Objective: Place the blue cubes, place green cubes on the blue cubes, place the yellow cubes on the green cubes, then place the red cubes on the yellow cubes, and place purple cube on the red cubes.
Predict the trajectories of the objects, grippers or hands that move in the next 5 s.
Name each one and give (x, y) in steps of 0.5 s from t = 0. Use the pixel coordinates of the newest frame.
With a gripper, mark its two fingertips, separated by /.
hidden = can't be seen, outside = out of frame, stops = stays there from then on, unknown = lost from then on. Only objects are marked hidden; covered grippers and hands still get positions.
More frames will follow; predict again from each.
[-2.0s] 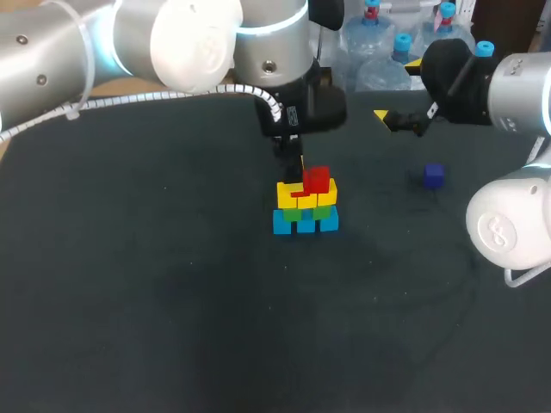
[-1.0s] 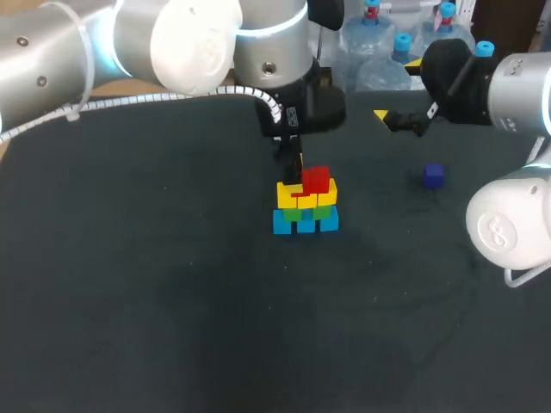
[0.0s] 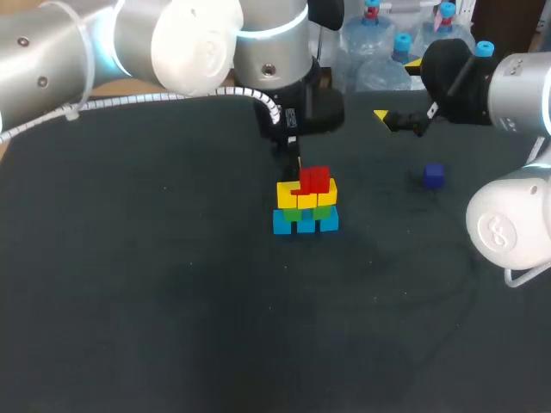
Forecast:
left gripper: (291, 188)/(293, 169) (292, 193)/(293, 157) (274, 158)/(267, 116) (232, 128)/(212, 92) (184, 102)/(150, 74) (182, 98)/(141, 75) stops
right gripper: (375, 112)/(405, 65) (375, 112)/(405, 65) (375, 112)/(405, 65) (375, 112)/(405, 65) (375, 112)/(405, 65) (375, 112)/(405, 65) (373, 115)/(404, 69) (399, 139)/(418, 91) (417, 162)/(425, 118) (424, 174)/(428, 136) (431, 182)/(430, 148)

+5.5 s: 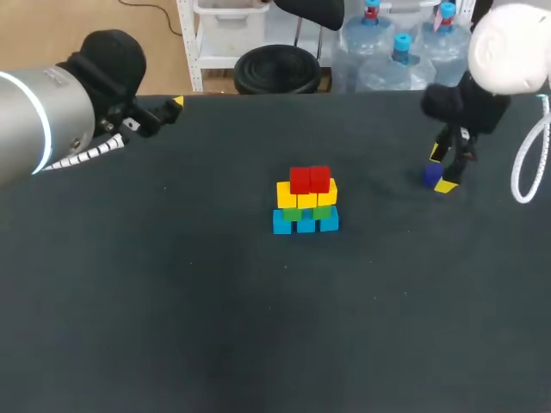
purple cube: (434, 176) (431, 171) (428, 165) (425, 160) (398, 131) (391, 128) (372, 133) (352, 139) (335, 146) (317, 155) (313, 160)
right gripper: (439, 190)/(432, 159) (434, 182)/(429, 155) (429, 174)/(426, 151) (424, 166)/(423, 147) (395, 137)/(395, 116) (389, 134)/(391, 112) (373, 139)/(369, 118) (354, 144)/(347, 125) (337, 151)/(331, 132) (319, 160)/(313, 142) (315, 166)/(309, 147)

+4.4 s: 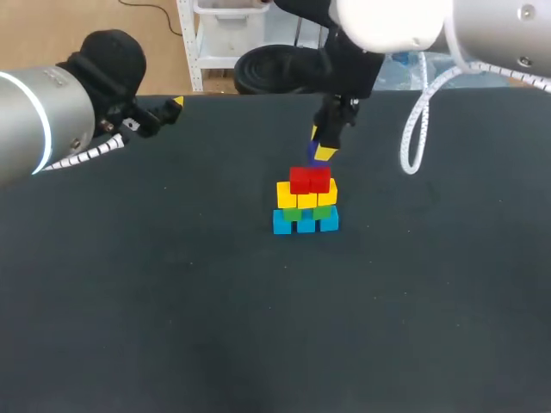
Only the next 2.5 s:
purple cube: (319, 154) (313, 160) (311, 162) (309, 164) stops
right gripper: (320, 159)/(314, 141) (315, 165)/(309, 146) (313, 167)/(307, 148) (311, 169)/(305, 150) (310, 172)/(303, 152) (311, 178)/(299, 152)

